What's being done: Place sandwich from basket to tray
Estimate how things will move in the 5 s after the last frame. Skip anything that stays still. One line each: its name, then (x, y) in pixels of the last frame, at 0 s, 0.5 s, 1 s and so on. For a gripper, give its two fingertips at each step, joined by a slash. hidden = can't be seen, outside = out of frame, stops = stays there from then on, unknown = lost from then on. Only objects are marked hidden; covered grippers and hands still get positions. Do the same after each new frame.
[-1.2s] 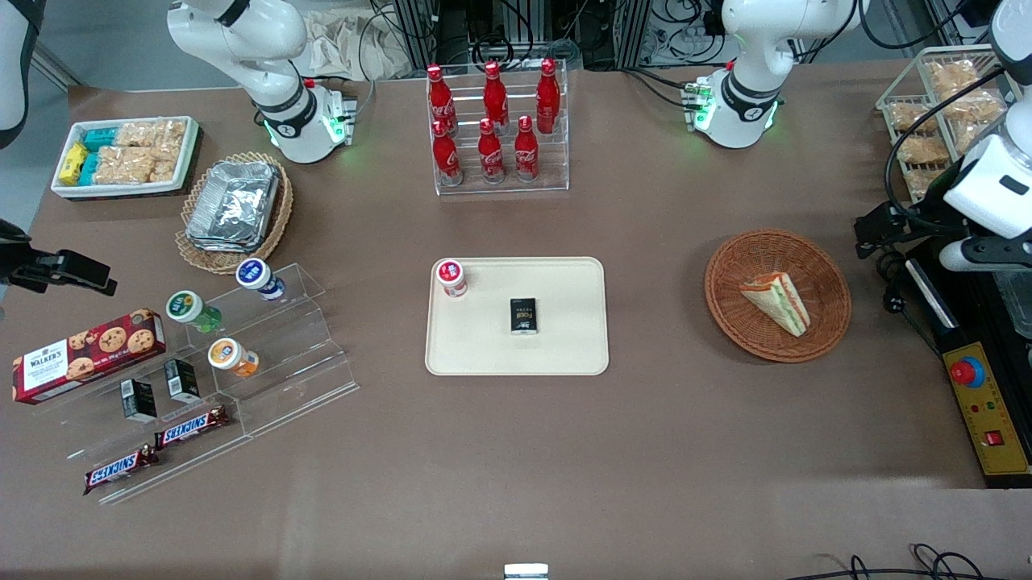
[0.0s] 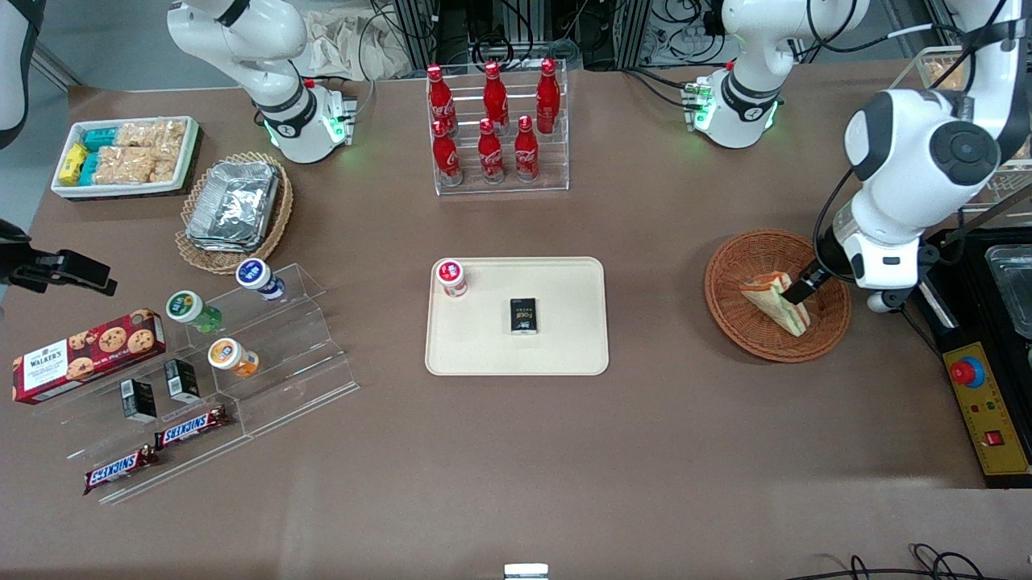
wrapped triangular sandwich: (777, 301) (777, 301) (777, 301) (777, 304) (787, 300) (804, 291) (735, 299) (640, 312) (588, 318) stops
right gripper: (785, 296)/(797, 301) (782, 305)/(797, 309) (771, 309)/(790, 297) (769, 309)/(788, 294) (780, 297)/(800, 285) (795, 280)/(819, 268) (725, 290)/(749, 282) (631, 308)/(653, 306) (578, 317)/(599, 317) (571, 316)/(593, 316) (580, 323)/(607, 323)

